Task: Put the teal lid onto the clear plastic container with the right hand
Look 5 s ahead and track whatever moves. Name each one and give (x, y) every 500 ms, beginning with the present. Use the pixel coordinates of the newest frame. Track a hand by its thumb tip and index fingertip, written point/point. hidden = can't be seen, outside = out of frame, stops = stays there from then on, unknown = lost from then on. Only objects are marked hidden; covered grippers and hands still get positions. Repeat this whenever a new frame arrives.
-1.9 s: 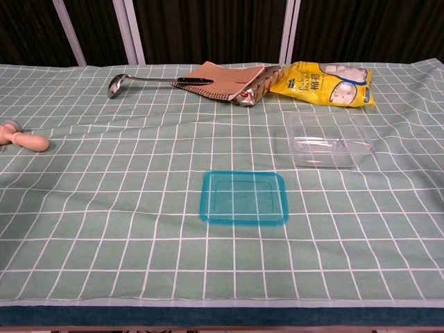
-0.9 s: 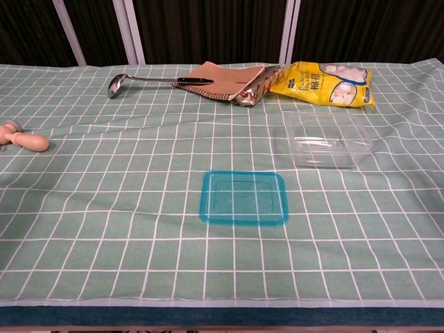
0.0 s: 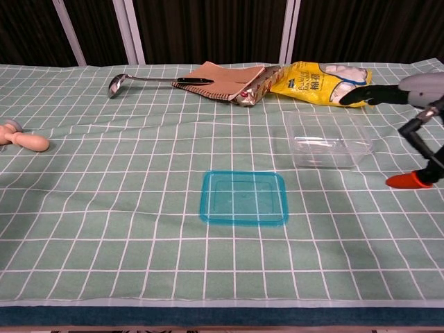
right robot hand: (386, 182)/(340, 102) (320, 190)/(289, 121) (287, 198)/(263, 132) (270, 201)/(251, 137) (261, 214)/(244, 149) (250, 219)/(237, 154) (245, 225)/(233, 160) (241, 225)/(232, 160) (244, 225)/(235, 160) (241, 228)/(232, 163) (238, 229)/(230, 164)

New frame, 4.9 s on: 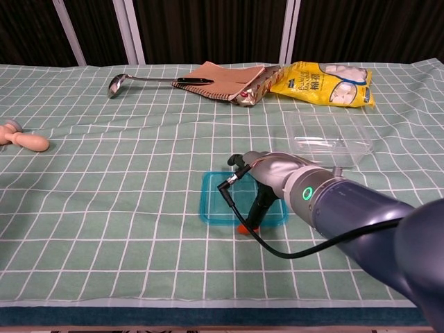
teal lid: (244, 198) (244, 198) (244, 198) (243, 198) (242, 198) (241, 195) (238, 188) (242, 166) (278, 123) (333, 101) (342, 103)
right robot hand: (238, 230)/(230, 164) (237, 229)/(230, 164) (236, 229)/(229, 163) (235, 228)/(229, 163) (234, 227)/(229, 162) (234, 224)/(228, 159) (231, 219)/(225, 151) (235, 198)/(229, 128) (273, 153)/(265, 85) (330, 127)/(316, 71) (343, 127)/(324, 76)

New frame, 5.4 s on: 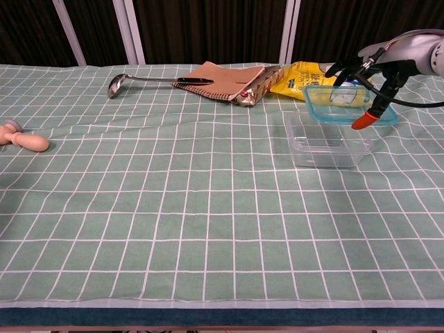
teal lid: (350, 105) (341, 116) (334, 121) (323, 125) (326, 126) (331, 127) (333, 128) (333, 128) (333, 128) (331, 128) (328, 129)
right robot hand: (352, 127)/(330, 80) (340, 137)/(325, 93) (332, 142)/(320, 98) (322, 146)/(310, 103) (325, 147)/(313, 104) (330, 148)/(319, 107) (333, 149)/(321, 108) (333, 150)/(323, 109) (333, 150)/(323, 109) (330, 149)/(321, 108) (327, 150)/(318, 109)

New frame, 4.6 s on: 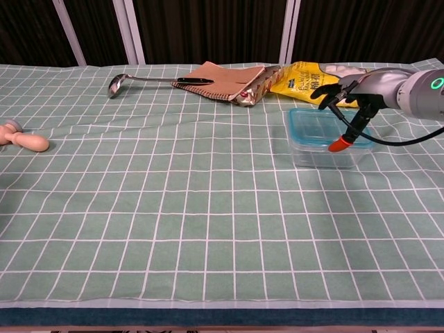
right robot hand: (329, 149)/(320, 108) (327, 150)/(318, 110) (326, 151)/(317, 110) (328, 151)/(318, 109) (331, 151)/(316, 104) (336, 139)/(316, 89) (314, 93)/(305, 57) (306, 93)/(303, 78) (305, 100)/(305, 99) (314, 119)/(314, 118) (317, 134)/(317, 133)

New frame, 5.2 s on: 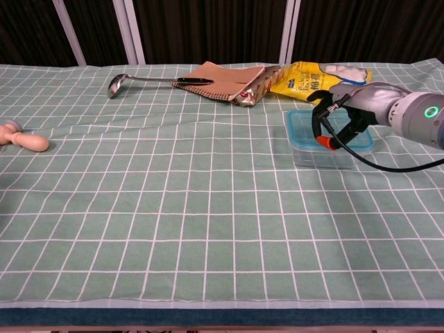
right robot hand: (317, 138)/(317, 137) (316, 144)/(316, 142) (329, 103)/(330, 102) (344, 102)/(345, 101) (348, 110)/(349, 109) (348, 116)/(349, 115) (348, 119)/(348, 118) (345, 121)/(346, 119) (342, 122)/(343, 120) (344, 125)/(345, 124) (347, 139)/(347, 137)

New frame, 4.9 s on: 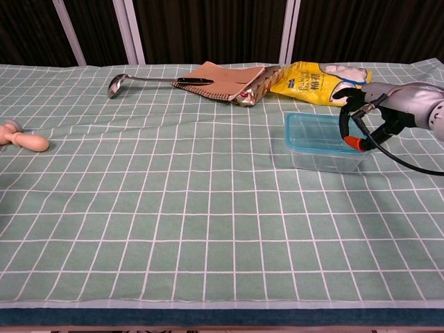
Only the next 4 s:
right robot hand: (345, 138)/(345, 137) (354, 142)/(354, 140) (352, 149)/(352, 148) (348, 153)/(348, 151) (343, 153)/(344, 151) (342, 152)/(343, 150) (348, 115)/(341, 77) outside outside

